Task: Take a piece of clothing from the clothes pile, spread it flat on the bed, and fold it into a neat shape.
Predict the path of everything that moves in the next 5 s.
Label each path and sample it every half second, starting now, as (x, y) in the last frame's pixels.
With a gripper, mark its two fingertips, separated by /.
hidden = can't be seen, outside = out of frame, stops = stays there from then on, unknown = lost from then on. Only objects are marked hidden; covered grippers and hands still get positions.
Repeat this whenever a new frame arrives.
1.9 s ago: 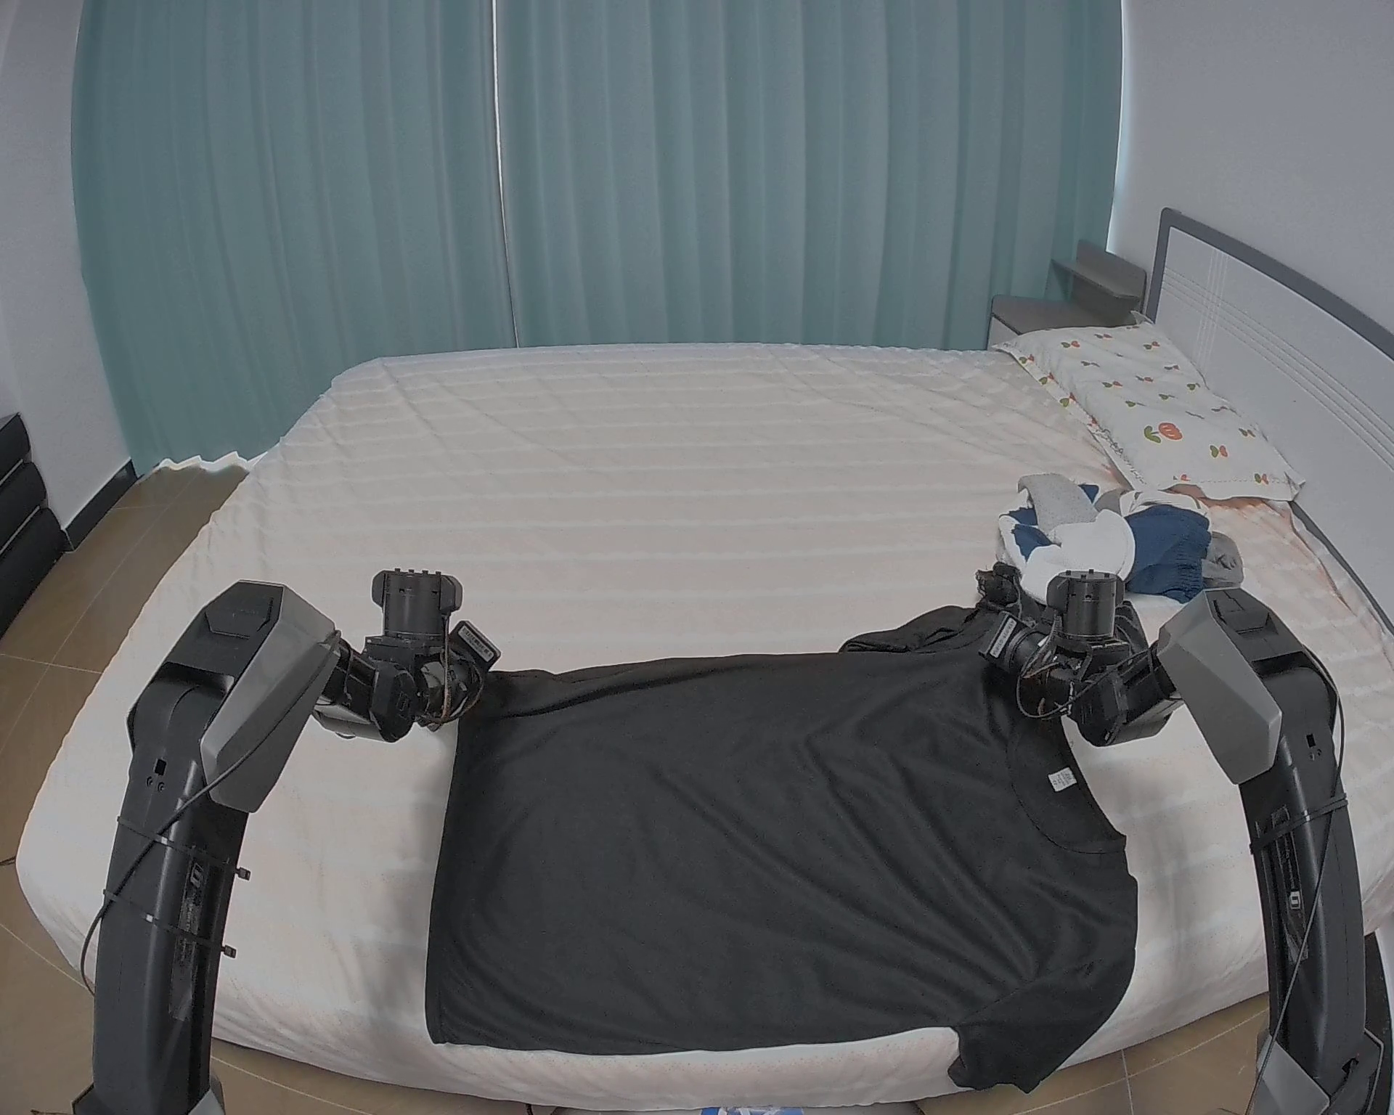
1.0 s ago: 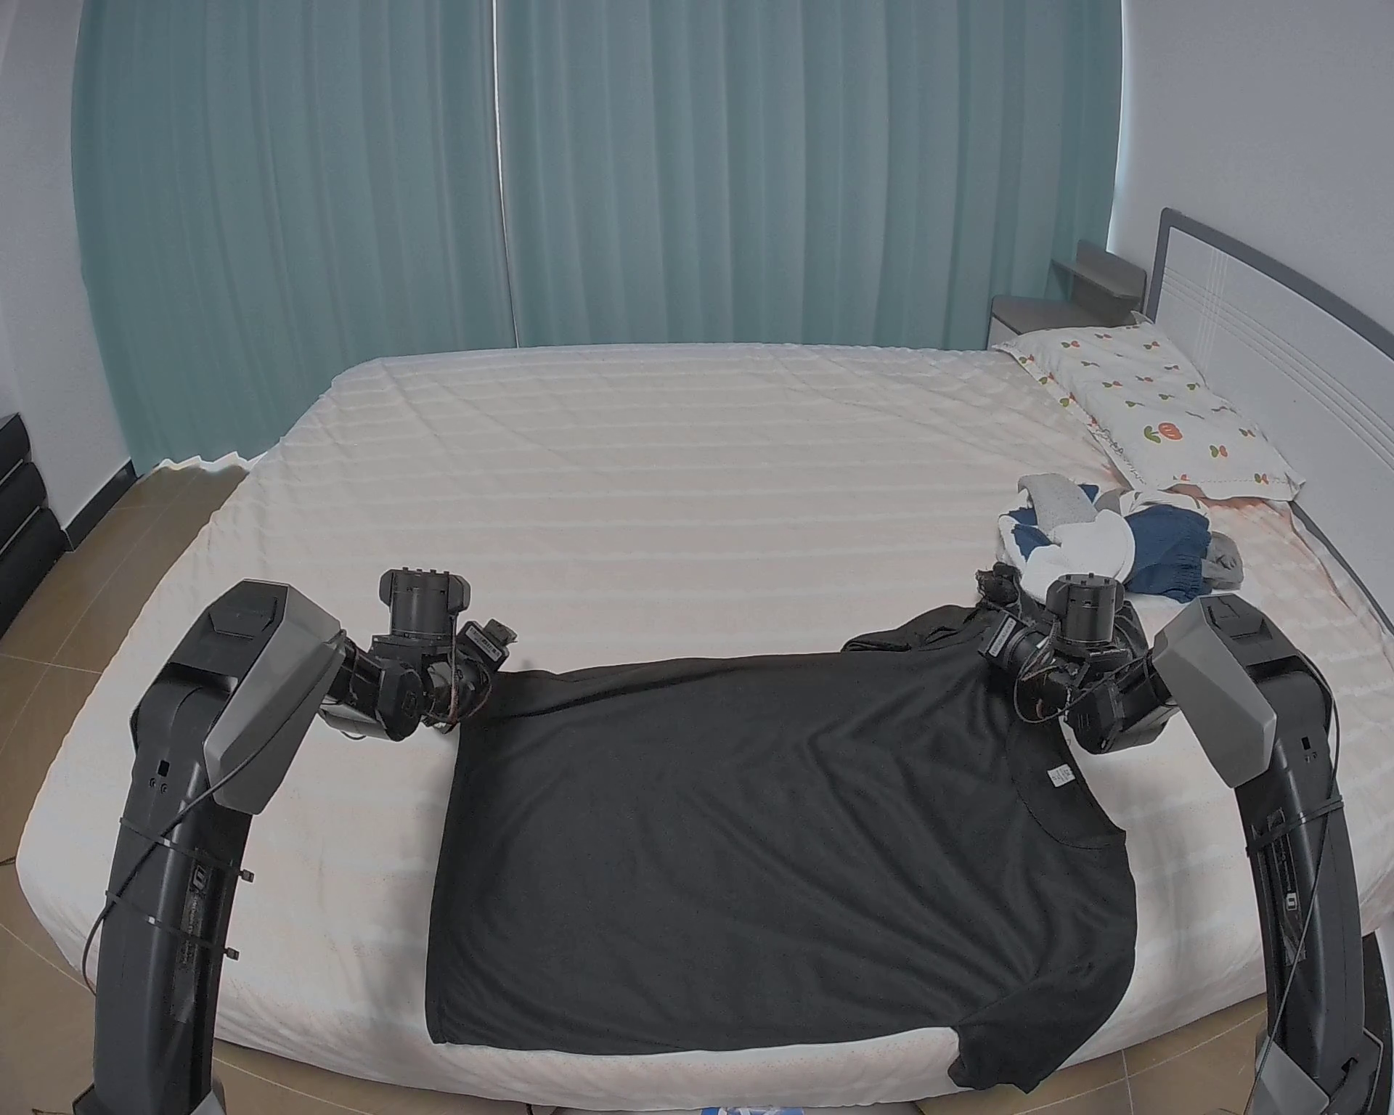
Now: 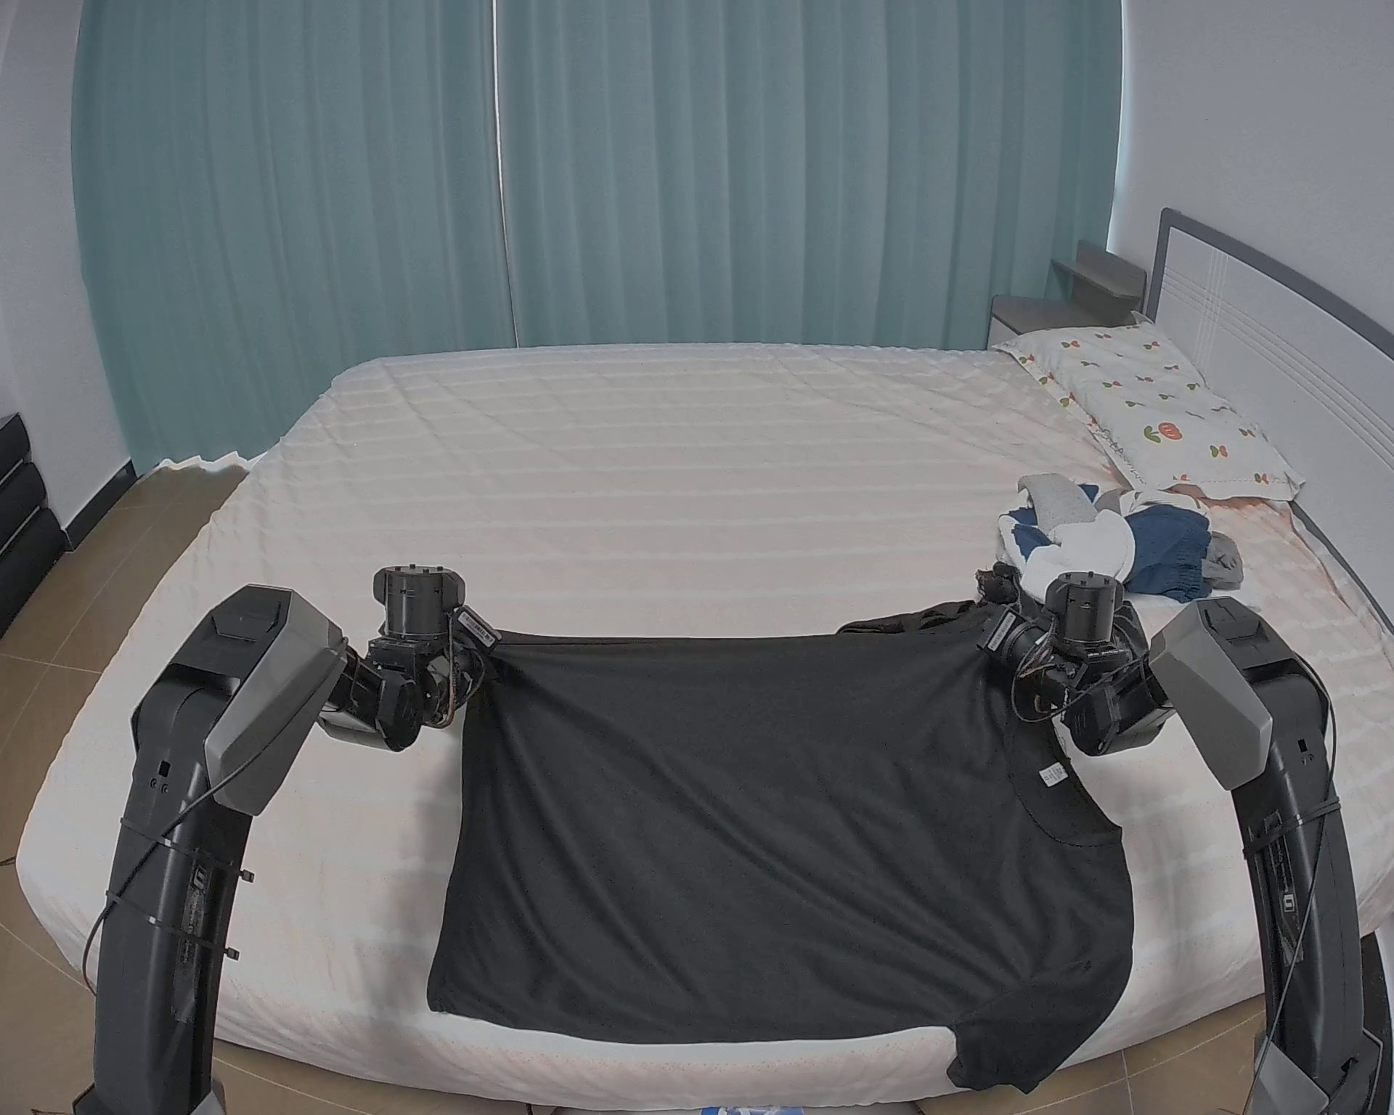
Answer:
black T-shirt: (791, 838) (784, 838) (783, 838) (781, 837) (780, 836) (777, 811) (775, 801) (775, 801) (764, 804) (745, 808) (725, 812)
robot's left gripper: (468, 646)/(471, 643) (461, 649)/(464, 646) (438, 688)/(488, 627) (418, 687)/(471, 622) (414, 802)/(474, 732) (454, 886)/(521, 811) (457, 904)/(523, 828) (465, 915)/(529, 838) (466, 920)/(531, 843) (465, 917)/(531, 840) (396, 934)/(474, 881)
robot's right gripper: (994, 618)/(997, 620) (989, 625)/(995, 630) (972, 621)/(1028, 657) (1025, 657)/(1085, 697) (1065, 739)/(1124, 783) (1065, 791)/(1119, 831) (1050, 800)/(1108, 833) (1047, 832)/(1104, 877) (1025, 851)/(1084, 892) (1035, 844)/(1089, 888) (1016, 855)/(1069, 895)

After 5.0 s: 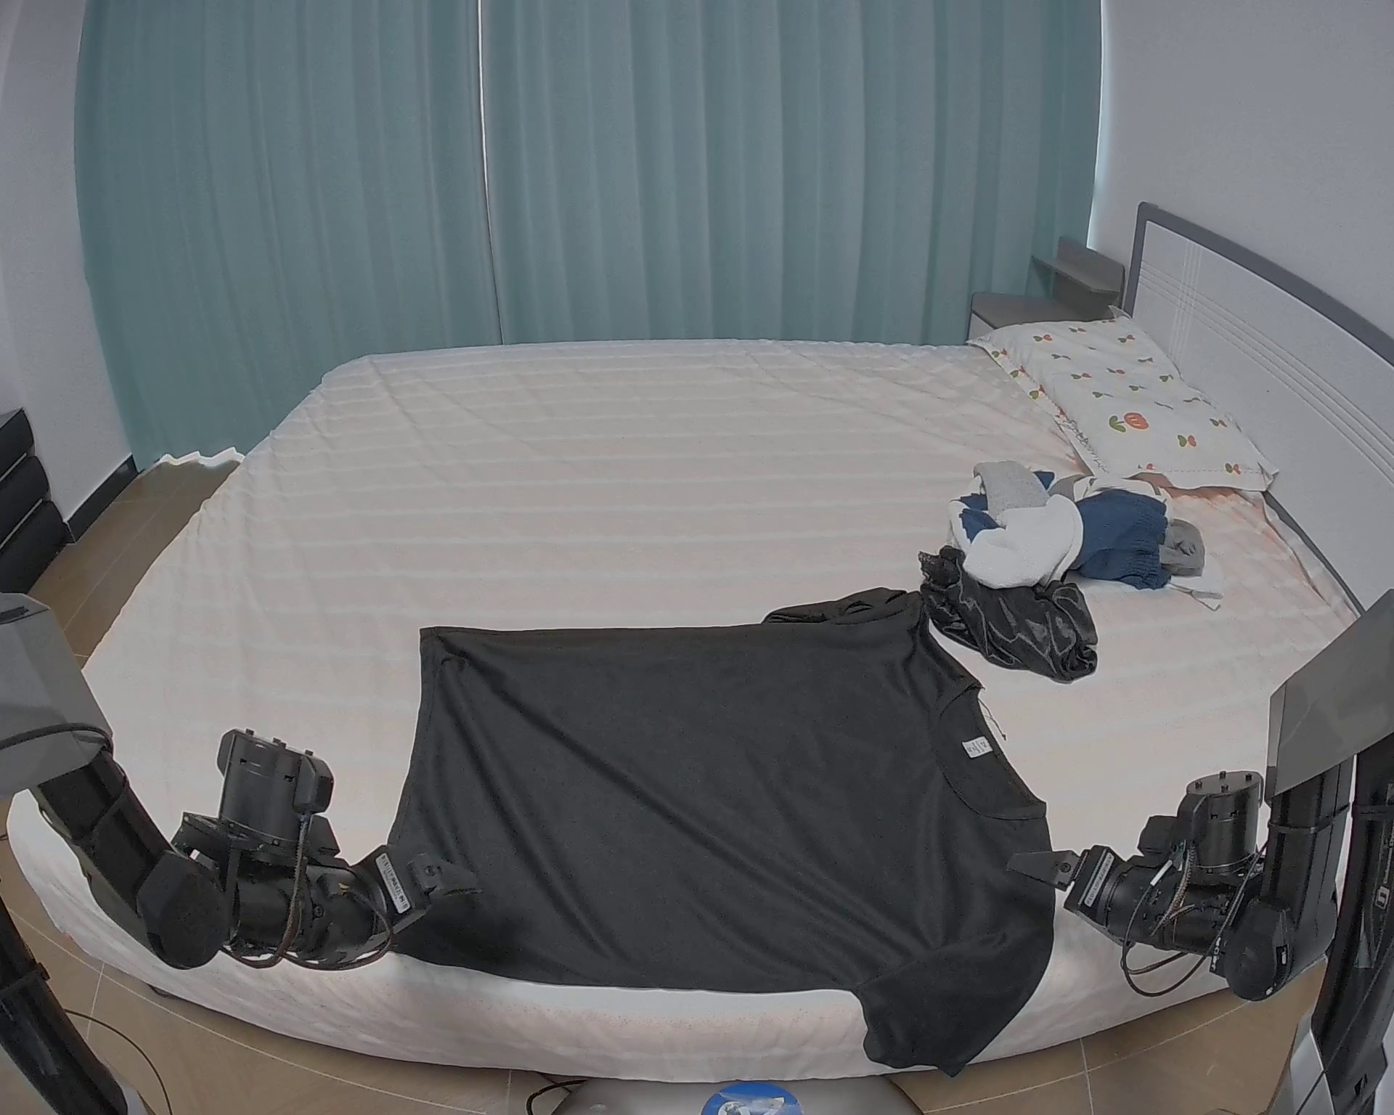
robot's left gripper: (396, 934)/(474, 881) (365, 950)/(443, 907) (366, 952)/(446, 912) (374, 951)/(439, 919) (391, 949)/(397, 946) (391, 958)/(396, 956) (347, 972)/(427, 954) (353, 940)/(433, 933) (367, 935)/(446, 929) (397, 948)/(402, 947) (395, 956)/(401, 956)
robot's right gripper: (1016, 855)/(1069, 895) (1010, 881)/(1065, 919) (1015, 880)/(1069, 919) (1015, 878)/(1069, 917) (1016, 886)/(1071, 924) (1006, 899)/(1067, 925) (1001, 899)/(1061, 926) (998, 899)/(1057, 926) (999, 899)/(1057, 926) (1001, 898)/(1059, 926) (991, 878)/(1050, 903)

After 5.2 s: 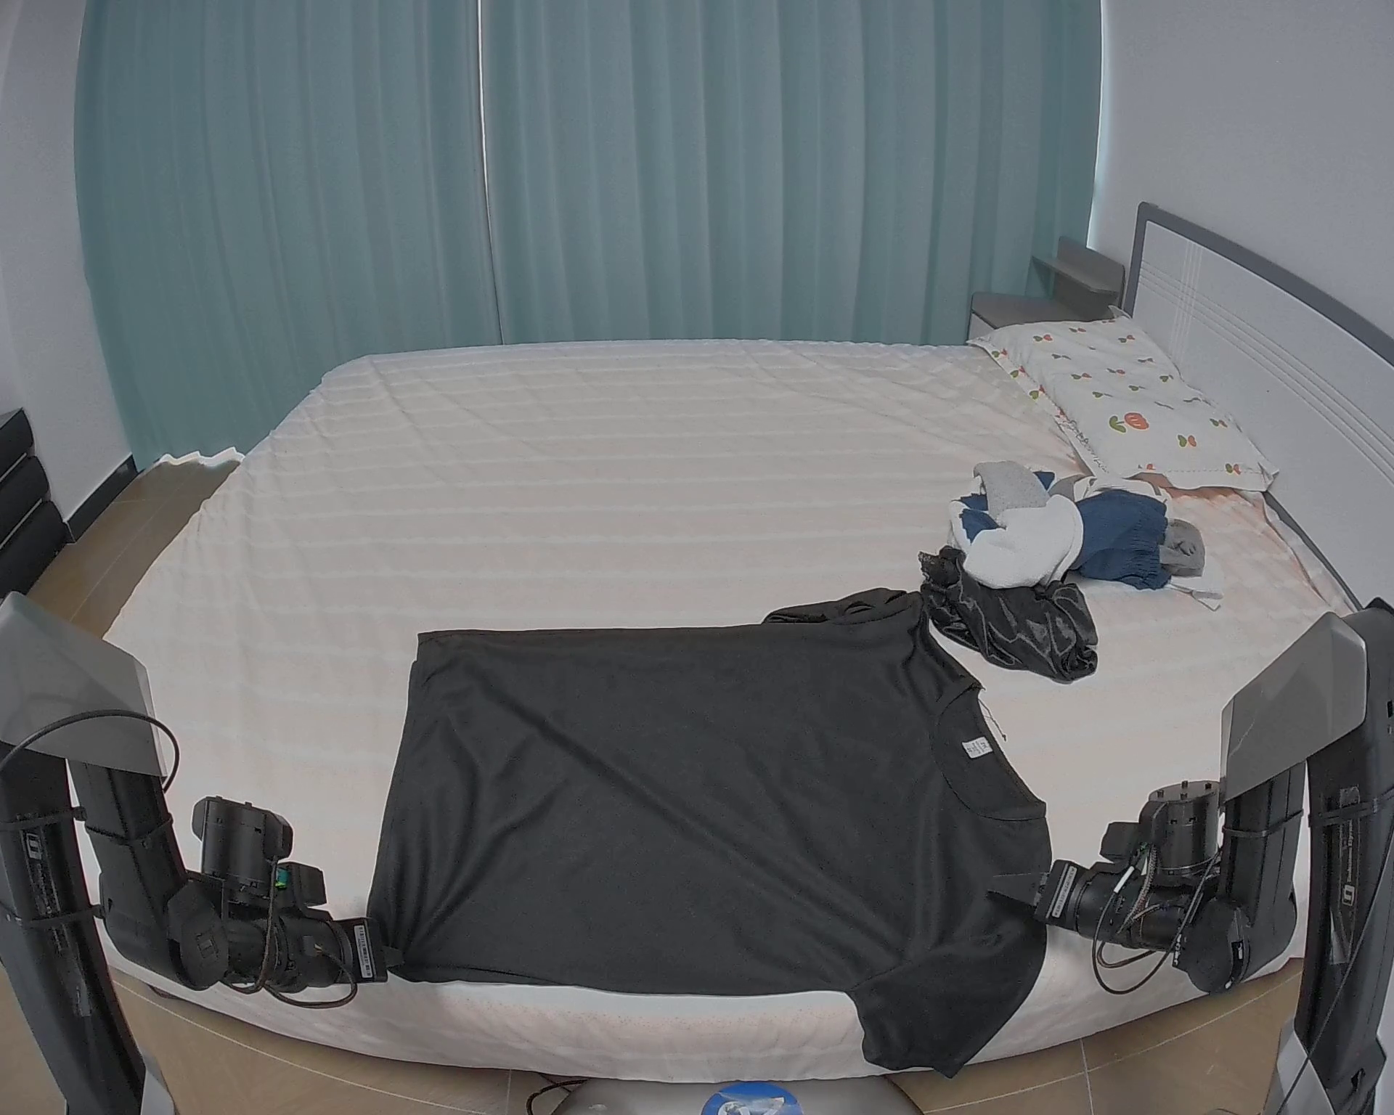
black T-shirt: (717, 815) (714, 810) (712, 806) (712, 806) (712, 806) (713, 806) (715, 808) (717, 811) (717, 818) (717, 837) (715, 860)
robot's left gripper: (395, 956)/(400, 956) (395, 958)/(401, 957) (395, 956)/(401, 956) (395, 956)/(400, 955) (395, 955)/(401, 954) (395, 956)/(401, 955) (395, 955)/(401, 954) (378, 942)/(384, 941) (369, 953)/(375, 953) (357, 987)/(363, 988) (345, 1022)/(351, 1024)
robot's right gripper: (996, 875)/(1034, 890) (1013, 822)/(1016, 823) (991, 796)/(1035, 815) (1012, 818)/(1067, 844) (974, 906)/(1035, 917) (964, 910)/(1021, 918) (1021, 932)/(1024, 932) (1031, 955)/(1034, 955) (1047, 984)/(1050, 984) (1058, 1000)/(1062, 1000) (1068, 1015)/(1072, 1014)

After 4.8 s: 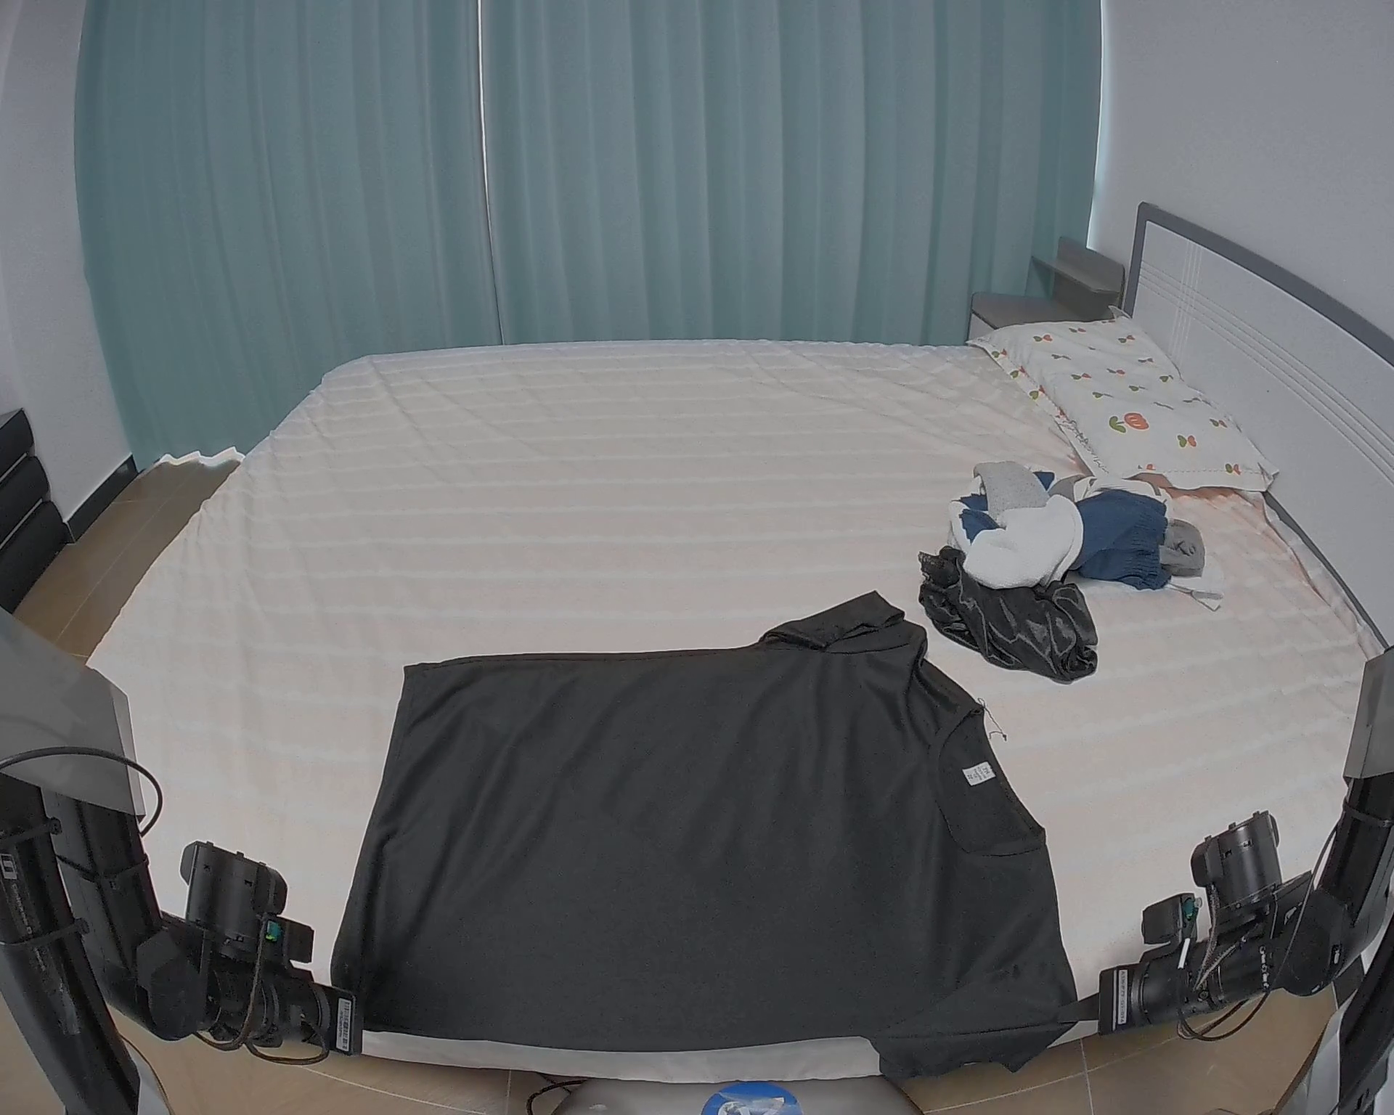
black T-shirt: (717, 852) (712, 873) (712, 850) (712, 827) (712, 804) stops
robot's left gripper: (349, 1011)/(356, 1013) (339, 1036)/(346, 1038) (342, 996)/(348, 997) (351, 892)/(357, 890) (350, 880)/(356, 878) (364, 850)/(369, 847) (385, 836)/(390, 832) (359, 838)/(414, 781) (347, 825)/(395, 748) (375, 857)/(425, 774) (392, 853)/(452, 781)
robot's right gripper: (1064, 1008)/(1069, 1008) (1073, 1025)/(1077, 1024) (1072, 960)/(1076, 959) (1065, 863)/(1068, 863) (1065, 845)/(1069, 846) (1049, 820)/(1053, 821) (1020, 800)/(1023, 801) (967, 784)/(1027, 801) (983, 772)/(1035, 808) (986, 757)/(1021, 817) (977, 779)/(1013, 838)

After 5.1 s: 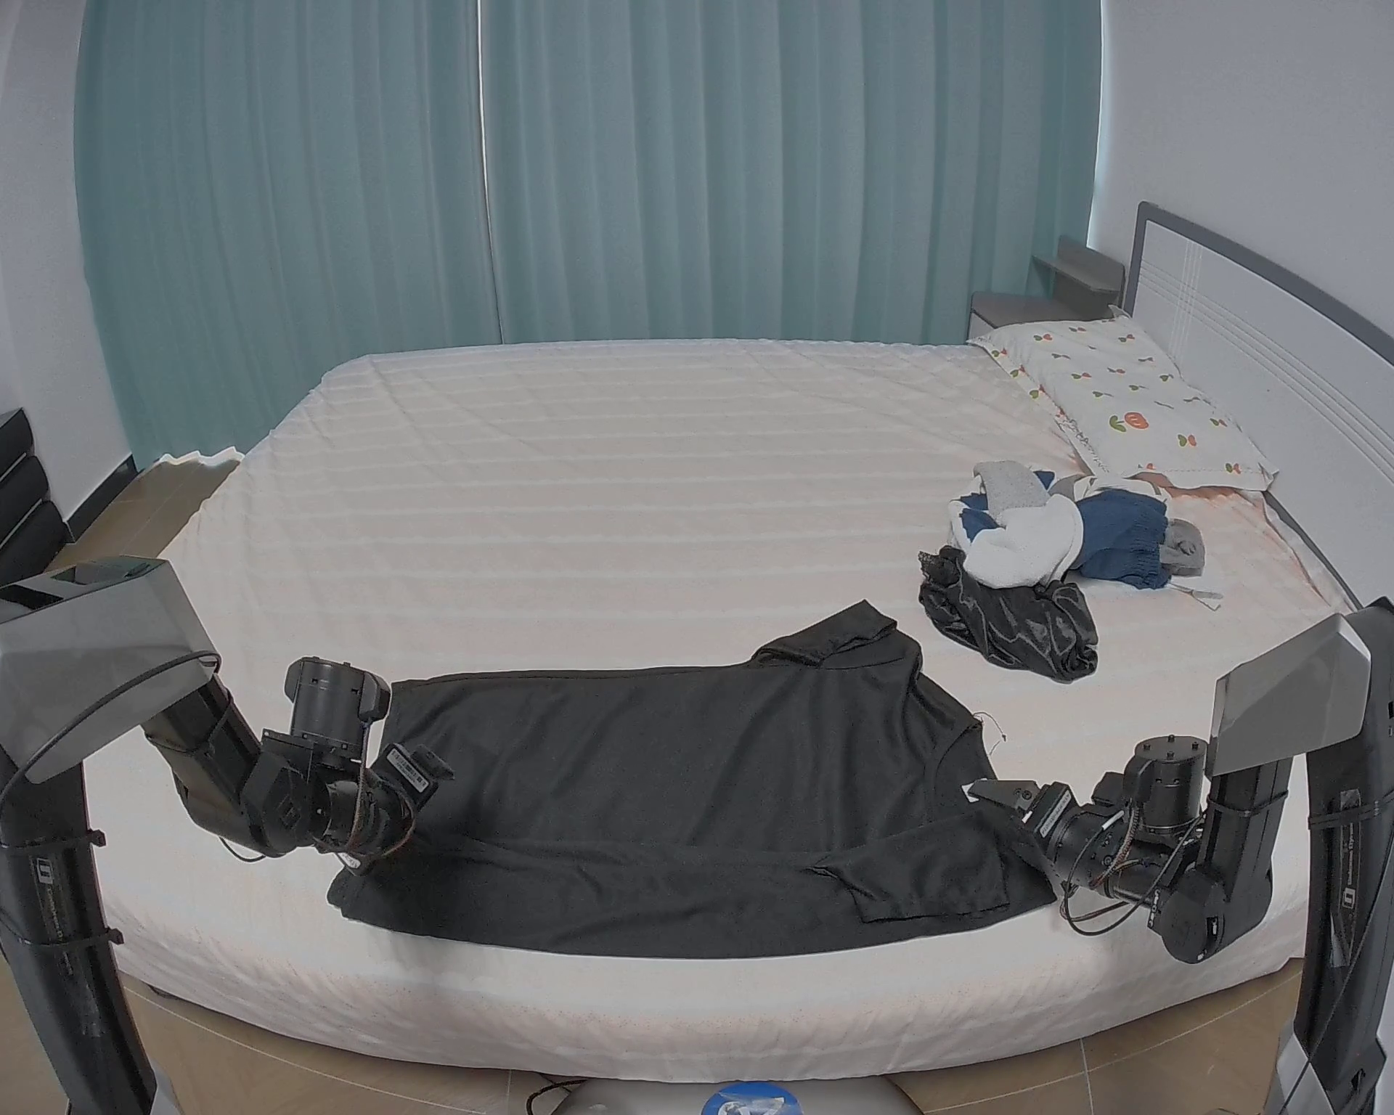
robot's left gripper: (388, 845)/(447, 773) (332, 819)/(375, 741) (353, 826)/(403, 751) (377, 845)/(446, 784) (400, 824)/(409, 816) (390, 826)/(394, 822) stops
robot's right gripper: (977, 781)/(1013, 839) (976, 784)/(1013, 842) (975, 787)/(1014, 842) (973, 795)/(1013, 849) (973, 798)/(1014, 851) (974, 790)/(1018, 839) (961, 779)/(1016, 810) (948, 787)/(1001, 811) (976, 801)/(979, 802) (993, 780)/(996, 781) (993, 776)/(996, 777)

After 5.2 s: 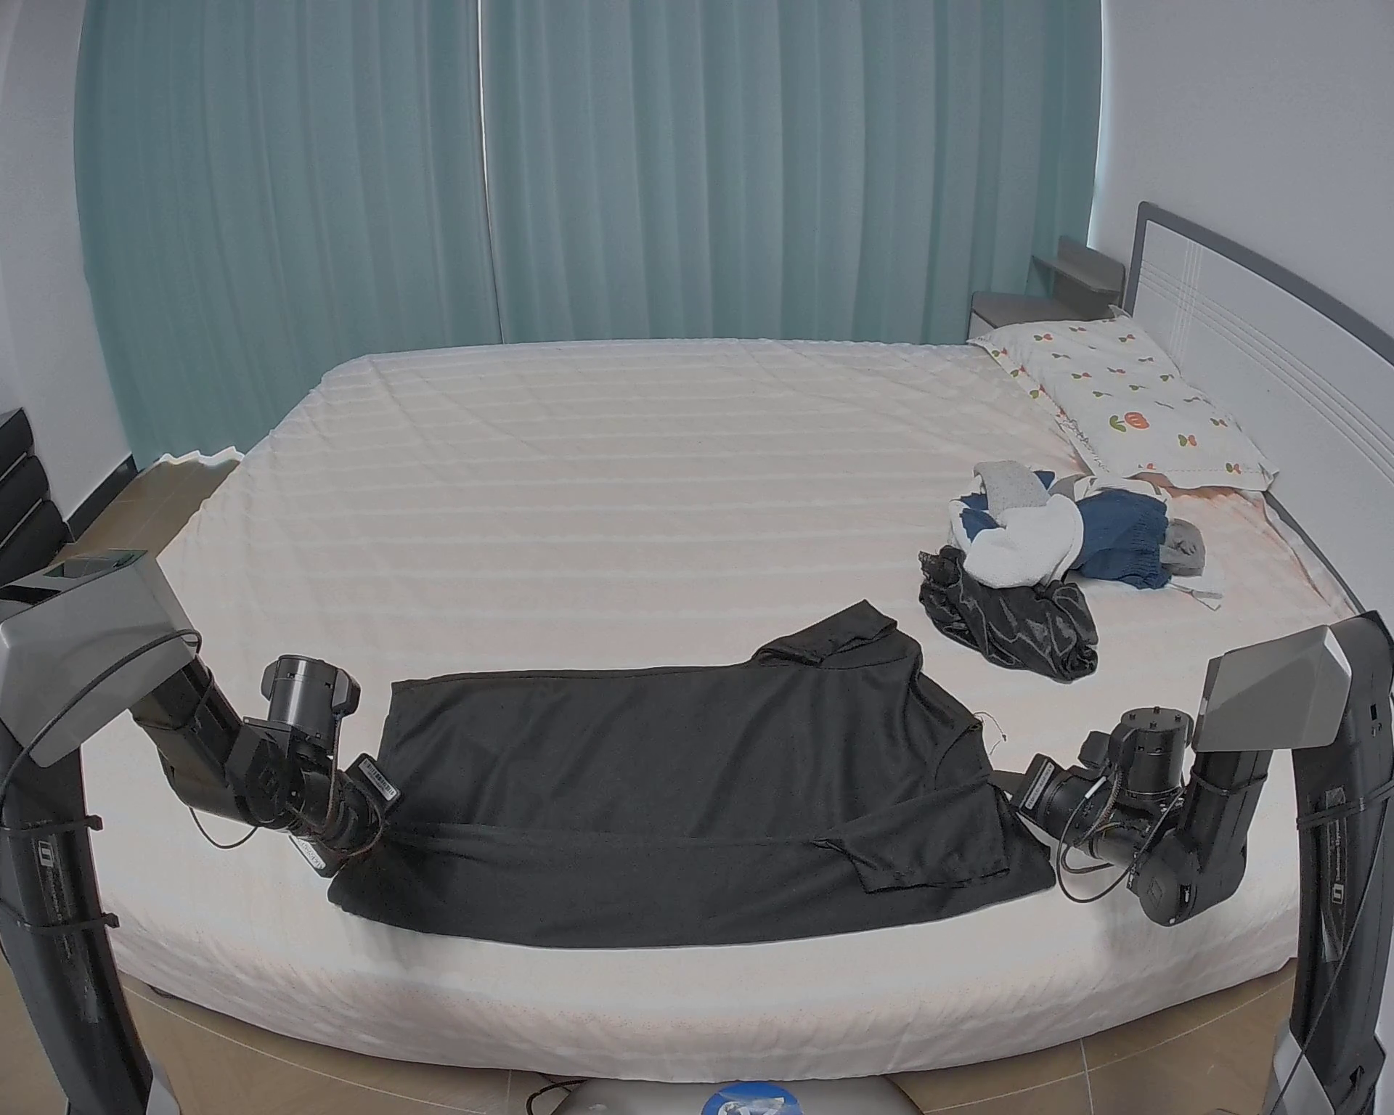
robot's left gripper: (383, 828)/(386, 824) (373, 825)/(377, 821) (370, 827)/(384, 812) (338, 855)/(395, 786) (339, 805)/(397, 748) (361, 812)/(411, 771) (359, 800)/(362, 797) (350, 812)/(371, 796) (333, 832)/(388, 775) stops
robot's right gripper: (997, 768)/(1000, 770) (1001, 767)/(1004, 769) (995, 772)/(1001, 776) (983, 749)/(1026, 795) (985, 760)/(1026, 809) (982, 768)/(1023, 817) (982, 770)/(1023, 818) (982, 770)/(1023, 819) (983, 770)/(1026, 816) (957, 749)/(1010, 784) (940, 778)/(978, 798)

